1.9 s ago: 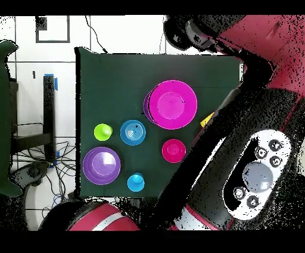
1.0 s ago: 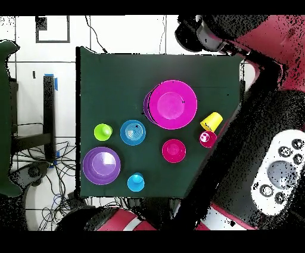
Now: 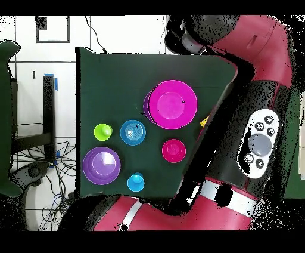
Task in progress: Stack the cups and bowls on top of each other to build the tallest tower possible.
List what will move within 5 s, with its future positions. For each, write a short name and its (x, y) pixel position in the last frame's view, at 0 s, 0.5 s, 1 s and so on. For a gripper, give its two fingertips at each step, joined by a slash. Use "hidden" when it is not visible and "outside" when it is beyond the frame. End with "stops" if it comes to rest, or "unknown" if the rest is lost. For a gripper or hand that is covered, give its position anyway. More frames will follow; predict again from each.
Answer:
gripper: (192, 28)/(203, 37) (191, 32)/(201, 40) (189, 35)/(199, 42) (183, 44)/(192, 50) (180, 51)/(189, 57) (168, 48)/(177, 53) (143, 43)/(154, 49) (127, 39)/(138, 46) (115, 60)/(126, 68) (115, 93)/(125, 100) (120, 106)/(128, 113)

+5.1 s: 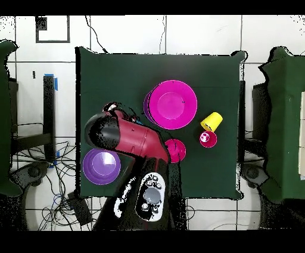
gripper: (123, 106)/(131, 113) (125, 114)/(134, 118) (118, 119)/(127, 122) (105, 119)/(115, 121) (99, 120)/(108, 122) (101, 127)/(110, 128) (101, 128)/(110, 128) (102, 128)/(111, 128) (104, 129)/(113, 129) stops

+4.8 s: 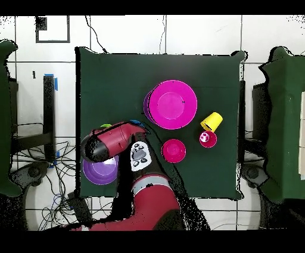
gripper: (106, 130)/(115, 129) (105, 130)/(114, 130) (100, 130)/(110, 129) (99, 133)/(108, 132) (100, 133)/(109, 132) (104, 136)/(113, 135) (106, 137)/(115, 136) (106, 137)/(115, 136) (106, 137)/(115, 136) (109, 136)/(118, 135) (110, 135)/(119, 134)

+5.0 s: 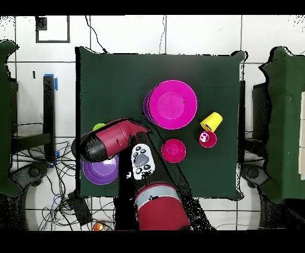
lime green cup: (101, 132) (101, 132) (101, 133) (103, 135) (106, 137) (106, 135) (104, 133) (104, 132) (103, 133) (102, 134) (101, 137)
gripper: (110, 135)/(119, 134) (108, 132)/(117, 131) (103, 135)/(112, 133) (105, 143)/(113, 142) (110, 146)/(118, 144) (118, 141)/(118, 141) (114, 130)/(114, 130) (122, 126)/(122, 126) (132, 127)/(132, 127) (125, 125)/(125, 125) (117, 125)/(126, 125)

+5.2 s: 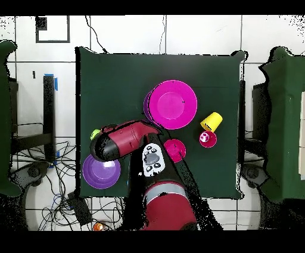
gripper: (116, 126)/(125, 125) (114, 136)/(123, 135) (120, 149)/(128, 148) (129, 147)/(138, 146) (132, 141)/(141, 140) (130, 135)/(139, 135) (132, 133)/(141, 132) (133, 133)/(141, 133) (131, 130)/(140, 130) (132, 128)/(141, 128) (124, 124)/(133, 125)

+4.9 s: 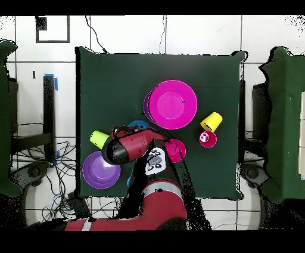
small blue bowl: (138, 133) (139, 133) (139, 133) (139, 133) (139, 132) (140, 132) (143, 132) (148, 133) (150, 125) hidden hidden
large magenta bowl: (173, 105) (173, 105) (173, 105) (173, 105) (173, 105) (173, 105) (173, 104) (174, 104) (179, 104) (181, 104) hidden
gripper: (127, 126)/(136, 126) (118, 121)/(128, 121) (119, 126)/(128, 126) (126, 140)/(135, 140) (132, 138)/(140, 138) (133, 137)/(133, 137) (134, 136)/(134, 136) (137, 131)/(137, 131) (140, 119)/(140, 119) (129, 111)/(129, 111) (139, 117)/(139, 117)

